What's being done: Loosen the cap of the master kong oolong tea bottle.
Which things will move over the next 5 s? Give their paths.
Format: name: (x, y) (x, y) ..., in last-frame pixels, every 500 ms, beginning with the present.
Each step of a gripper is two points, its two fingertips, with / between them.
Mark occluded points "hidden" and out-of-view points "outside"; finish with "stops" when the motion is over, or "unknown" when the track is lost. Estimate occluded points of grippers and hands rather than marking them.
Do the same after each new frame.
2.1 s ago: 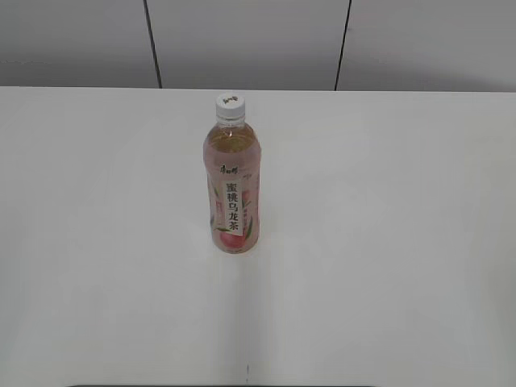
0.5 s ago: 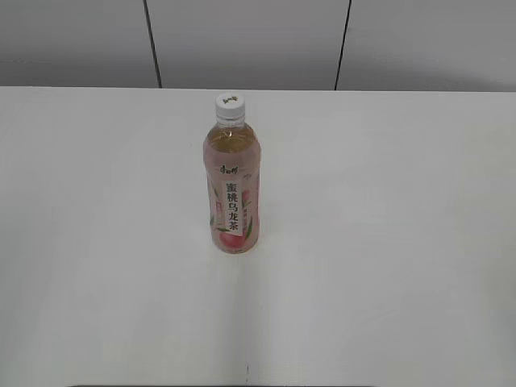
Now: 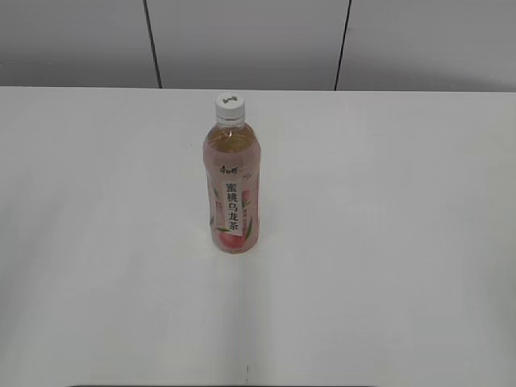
peach oolong tea bottle: (232, 185) (232, 185) (232, 185) (232, 185) (232, 185) (233, 185) (235, 185) (236, 189) (238, 196) (240, 193) (238, 205)
white bottle cap: (231, 106) (231, 106) (231, 106) (231, 106) (231, 106) (232, 106) (232, 107) (240, 113) (254, 122) (261, 120) (267, 139)
robot's left gripper: outside outside (65, 165)/(98, 185) (145, 184)/(179, 204) (161, 208)/(200, 231) (210, 176)/(248, 198) (232, 152)/(268, 173) (247, 155)/(272, 170) (250, 168)/(273, 190) (255, 163)/(276, 189) (255, 177)/(274, 205)
robot's right gripper: outside outside outside outside outside outside outside outside outside (453, 151)/(483, 150) (322, 105)/(366, 119)

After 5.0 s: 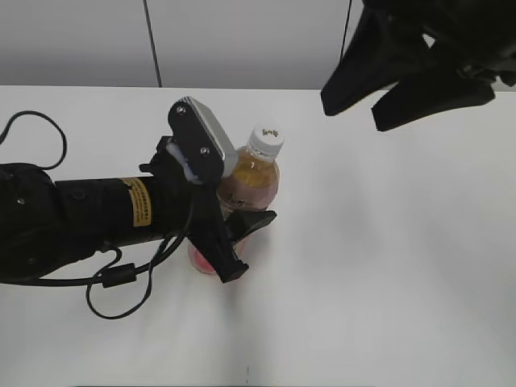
peach oolong tea bottle: (238, 205) (238, 205) (238, 208) (238, 210) (238, 211) (239, 211) (240, 212) (238, 211) (235, 209) (238, 207) (245, 152)
white bottle cap: (267, 139) (268, 140) (271, 145) (272, 148) (273, 151) (275, 153) (278, 156) (275, 145) (255, 98) (281, 80) (352, 50)
robot's left gripper: (254, 177)/(274, 205) (255, 177)/(275, 205) (254, 184)/(273, 213) (254, 184)/(272, 212) (255, 184)/(273, 214) (256, 185)/(273, 215) (257, 186)/(274, 216) (257, 184)/(275, 214) (254, 185)/(272, 215) (255, 185)/(273, 215) (258, 118)/(284, 139)
robot's right gripper: (328, 109)/(371, 121) (278, 112)/(320, 144) (247, 131)/(286, 162) (251, 130)/(284, 156) (255, 140)/(287, 163) (258, 144)/(283, 161) (263, 150)/(287, 155) (271, 152)/(281, 137) (241, 115)/(237, 90) (281, 103)/(271, 78) (340, 61)/(348, 39)

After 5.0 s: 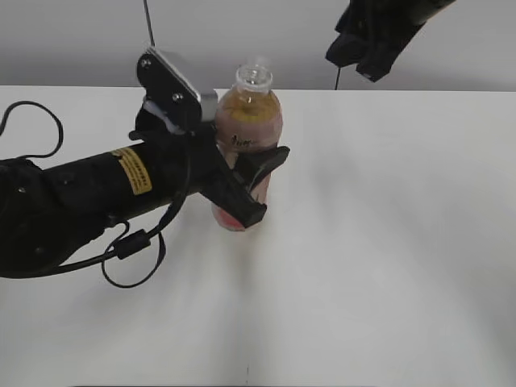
peach oolong tea bottle: (245, 152) (250, 154) (248, 188) stops
white bottle cap: (352, 50) (396, 157) (412, 227) (399, 235) stops
robot's left gripper: (258, 118)/(284, 139) (259, 138)/(284, 155) (258, 158)/(282, 174) (257, 158)/(282, 174) (249, 158)/(281, 179) (214, 176)/(251, 199) (166, 173)/(205, 194) (8, 132)/(56, 154) outside stops
robot's right gripper: (340, 61)/(348, 39) (390, 173)/(402, 161) (397, 232)/(410, 224) (385, 243)/(402, 234) (377, 244)/(407, 229) (379, 213)/(412, 199) (417, 185)/(460, 174) (501, 259)/outside outside outside outside

